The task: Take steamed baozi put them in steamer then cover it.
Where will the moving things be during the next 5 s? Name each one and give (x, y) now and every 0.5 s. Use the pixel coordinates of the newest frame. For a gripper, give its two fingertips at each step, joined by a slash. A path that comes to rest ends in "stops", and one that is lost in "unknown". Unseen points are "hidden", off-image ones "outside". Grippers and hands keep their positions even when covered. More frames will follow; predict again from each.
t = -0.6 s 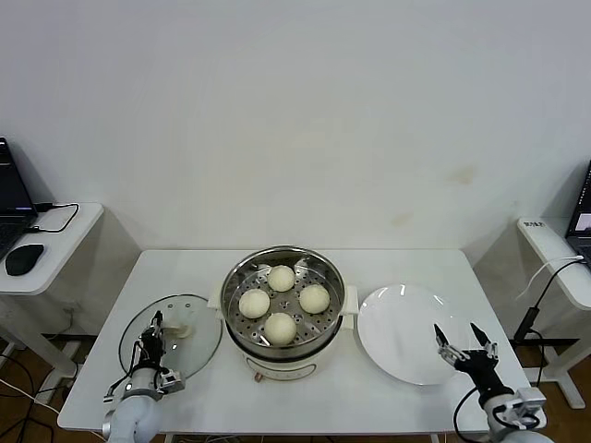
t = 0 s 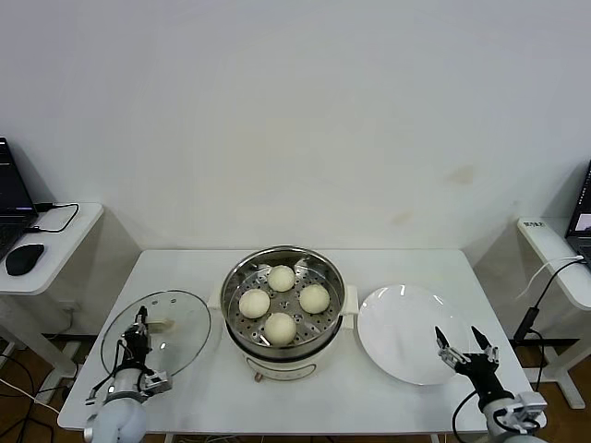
glass lid with cream handle: (156, 336) (145, 317) (133, 299) (160, 290) (212, 287) (265, 284) (278, 289) (283, 293) stops
robot's left gripper: (149, 307)/(150, 309) (113, 301)/(114, 303) (94, 275)/(96, 277) (136, 247)/(138, 249) (201, 245)/(202, 247) (247, 247)/(249, 250) (272, 251)/(273, 254) (278, 256)/(279, 259) (278, 258)/(278, 261) (279, 259)/(279, 262) (275, 255)/(279, 274)

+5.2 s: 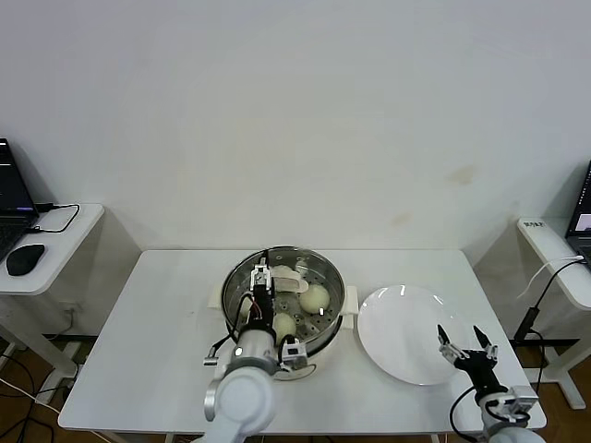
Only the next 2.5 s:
robot's left gripper: (271, 254)/(276, 280) (257, 256)/(264, 285) (215, 250)/(233, 279) (161, 288)/(199, 307) (148, 338)/(189, 348) (145, 351)/(186, 358)
robot's right gripper: (477, 328)/(444, 325) (476, 330)/(442, 327) (459, 330)/(425, 331) (446, 338)/(411, 342) (448, 339)/(411, 343) (445, 345)/(408, 350)

